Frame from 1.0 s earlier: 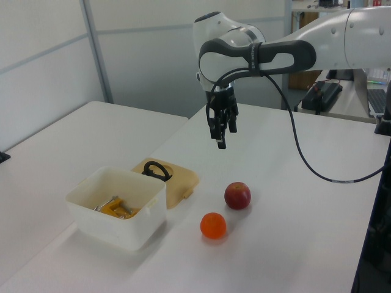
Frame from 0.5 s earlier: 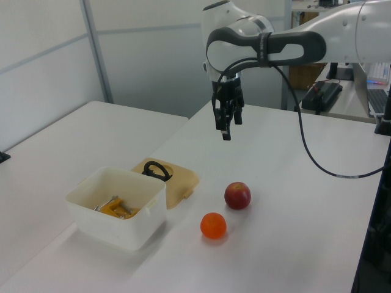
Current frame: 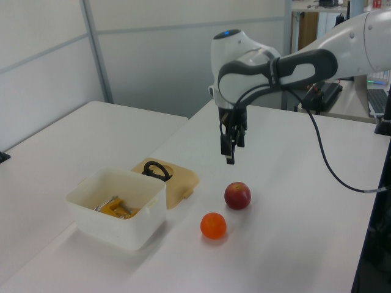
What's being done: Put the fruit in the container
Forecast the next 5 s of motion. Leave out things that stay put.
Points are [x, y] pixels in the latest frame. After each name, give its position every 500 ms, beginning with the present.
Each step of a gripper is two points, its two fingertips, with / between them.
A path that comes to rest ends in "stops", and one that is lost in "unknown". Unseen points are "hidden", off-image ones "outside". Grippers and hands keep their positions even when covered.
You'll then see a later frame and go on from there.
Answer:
red apple: [238, 195] [238, 195] [238, 195] [226, 184] [196, 159] [160, 167] [144, 195] [143, 206] stops
gripper: [241, 146]/[232, 162] [235, 168]/[227, 185] [243, 182]/[238, 200] [245, 186]/[241, 203] [216, 155]/[208, 169] [163, 163]/[151, 177] [156, 169]/[142, 187] [204, 170]/[196, 189] [225, 195]/[221, 215] [222, 207]/[220, 229] [221, 216]/[219, 235]

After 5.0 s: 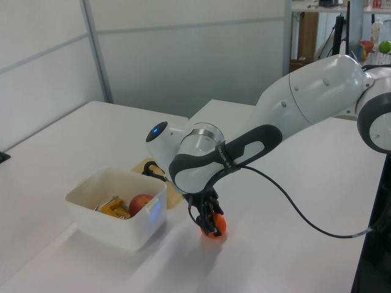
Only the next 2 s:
orange: [213, 225] [206, 200] [163, 165] [146, 181] [144, 196]
gripper: [221, 216]/[219, 235] [214, 193]/[211, 210] [179, 161]/[170, 176] [156, 175]/[142, 189] [179, 162]/[165, 181]

